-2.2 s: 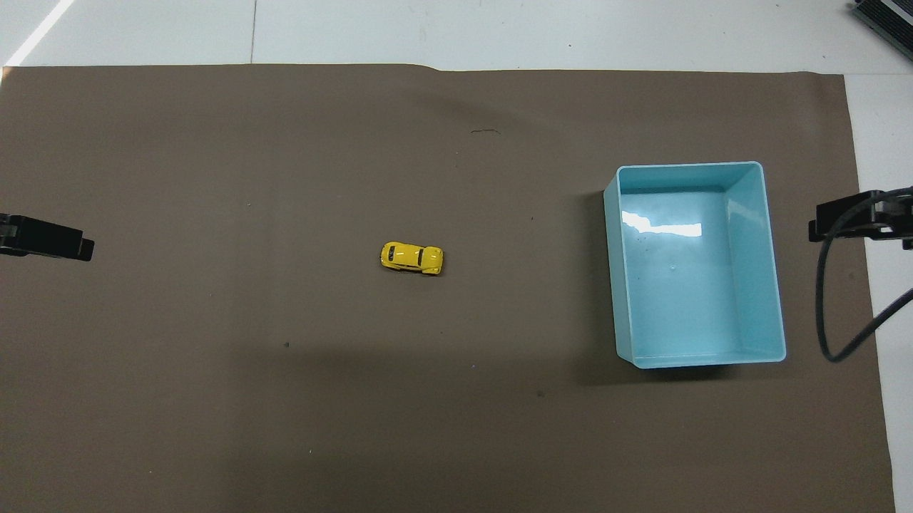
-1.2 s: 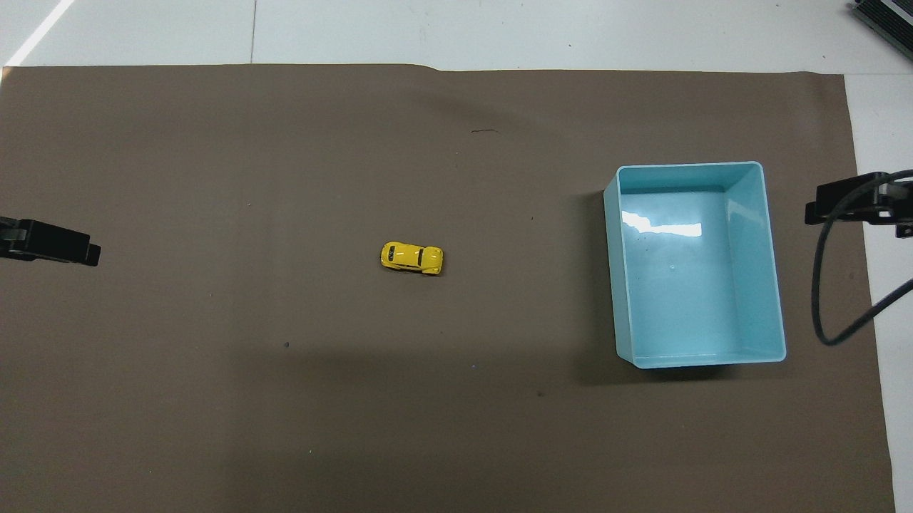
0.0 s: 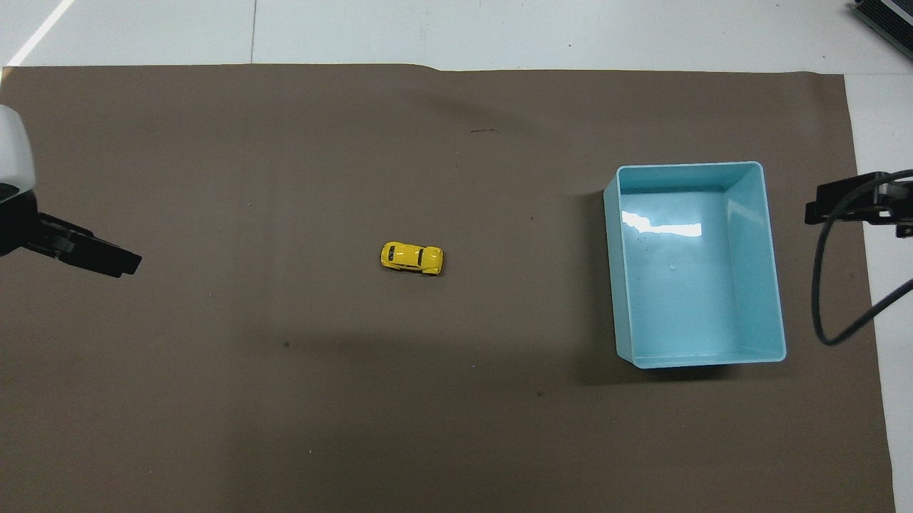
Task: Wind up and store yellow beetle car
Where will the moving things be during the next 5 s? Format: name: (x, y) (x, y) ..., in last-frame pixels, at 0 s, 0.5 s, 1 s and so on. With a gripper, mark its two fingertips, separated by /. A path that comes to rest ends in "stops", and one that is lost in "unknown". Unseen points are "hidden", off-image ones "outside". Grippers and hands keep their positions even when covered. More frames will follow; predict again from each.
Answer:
yellow beetle toy car: (412, 258) (412, 258) (412, 258) (412, 258) (412, 258) (412, 258) hidden hidden hidden hidden (337, 247)
robot's left gripper: (161, 266)/(114, 214) (200, 258)/(187, 192) (277, 244)/(282, 184) (356, 243)/(363, 188) (394, 263)/(399, 212) (404, 283)/(409, 234) (407, 276)/(410, 246) (401, 271)/(403, 248) (377, 267)/(378, 244) (354, 263)/(356, 240) (333, 259)/(337, 237)

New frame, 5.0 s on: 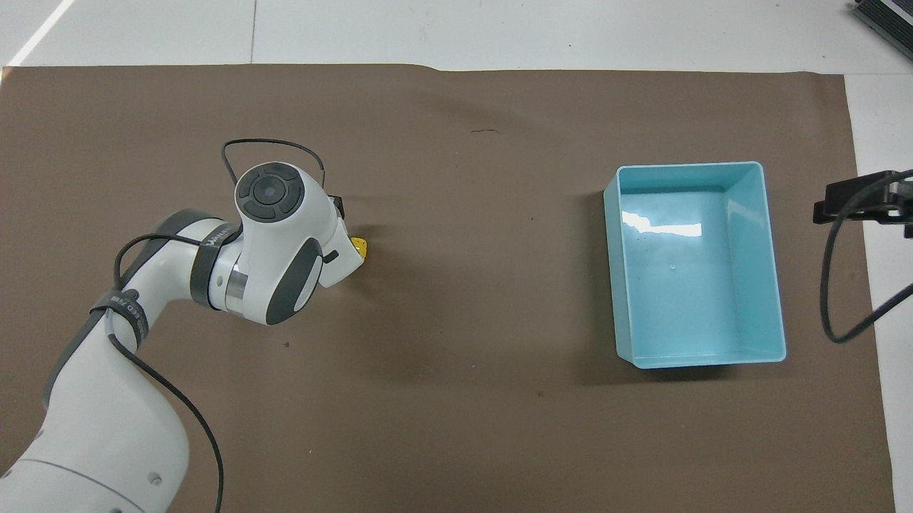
yellow beetle toy car: (337, 247) (333, 248) (433, 266) (572, 292) (578, 291) stops
robot's left gripper: (333, 259)/(337, 237) (325, 265)/(332, 234) (319, 260)/(327, 206) (308, 254)/(286, 200) (218, 230)/(164, 193) (113, 208)/(42, 195) (86, 224)/(9, 217) (79, 230)/(2, 226) (87, 243)/(8, 238) stops
robot's right gripper: (908, 227)/(821, 213) (908, 227)/(821, 213) (908, 227)/(821, 213) (908, 227)/(821, 213) (908, 227)/(821, 213) (906, 228)/(820, 215) (906, 234)/(819, 224) (835, 243)/(765, 284) (752, 233)/(717, 303) (685, 237)/(671, 308) (631, 244)/(627, 304)

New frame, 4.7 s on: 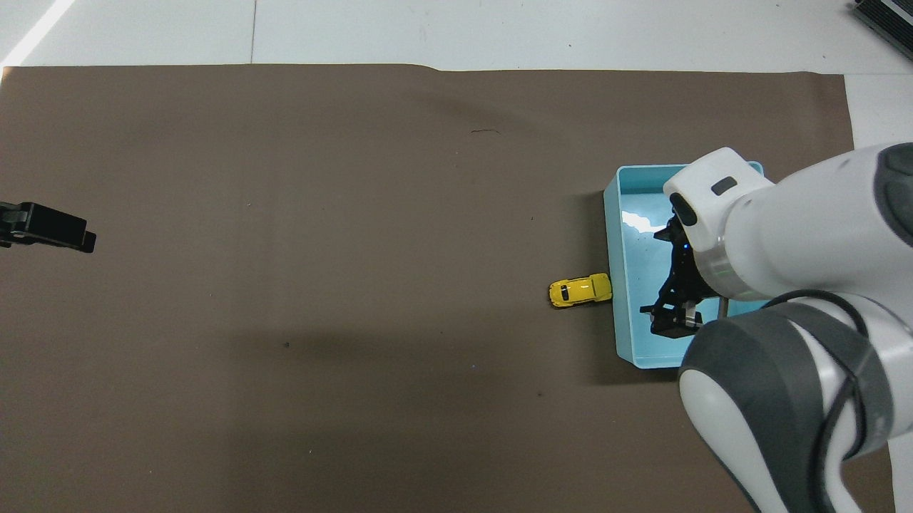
yellow beetle toy car: (581, 291) (581, 291) (581, 291) (581, 291) (579, 289) (575, 285) (557, 268) (549, 258) (555, 250) (563, 242) (656, 239)
robot's right gripper: (663, 239)/(651, 307) (624, 248)/(622, 307) (599, 256)/(599, 310) (591, 258)/(591, 309) (587, 261)/(587, 308) (577, 274)/(577, 295) (551, 252)/(549, 275) (552, 245)/(550, 267) (559, 232)/(557, 256) (592, 226)/(590, 250) (660, 225)/(662, 250)

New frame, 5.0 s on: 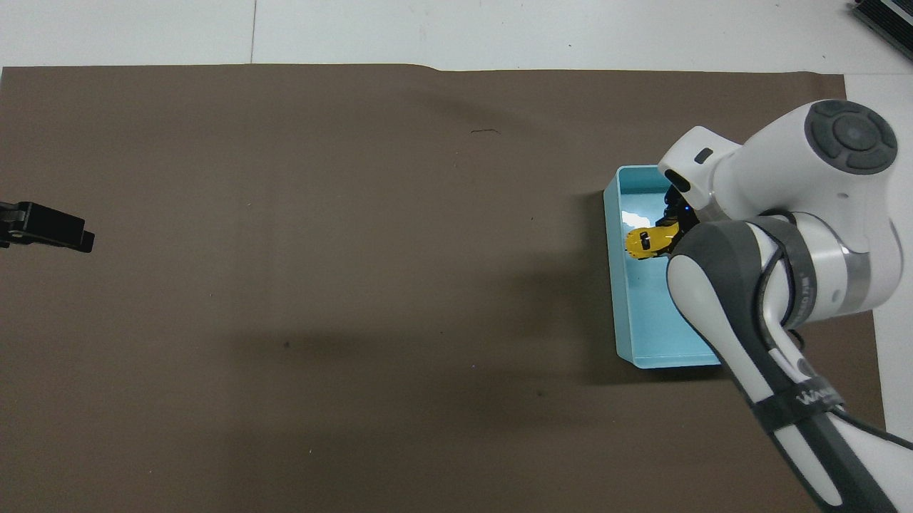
yellow beetle toy car: (658, 239) (696, 243) (680, 268) (671, 275) stops
robot's right gripper: (662, 225)/(663, 250) (697, 231)/(700, 256) (683, 257)/(685, 280) (674, 263)/(675, 285) (671, 256)/(674, 293) (687, 227)/(688, 280) (711, 214)/(699, 268) (741, 230)/(698, 275) (808, 243)/(746, 264) (810, 243)/(740, 245) (821, 240)/(749, 242)

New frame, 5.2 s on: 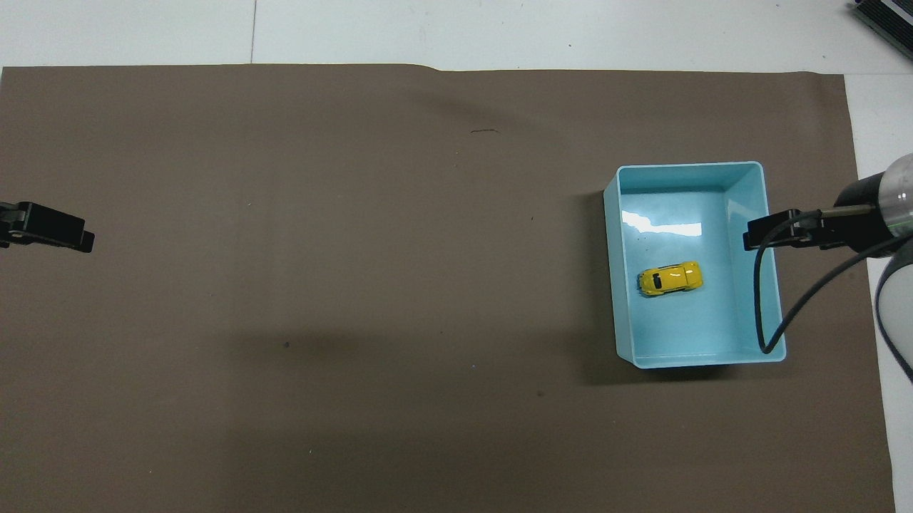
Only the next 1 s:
robot's right gripper: (824, 240)/(753, 241) (827, 240)/(756, 241) (850, 250)/(776, 249)

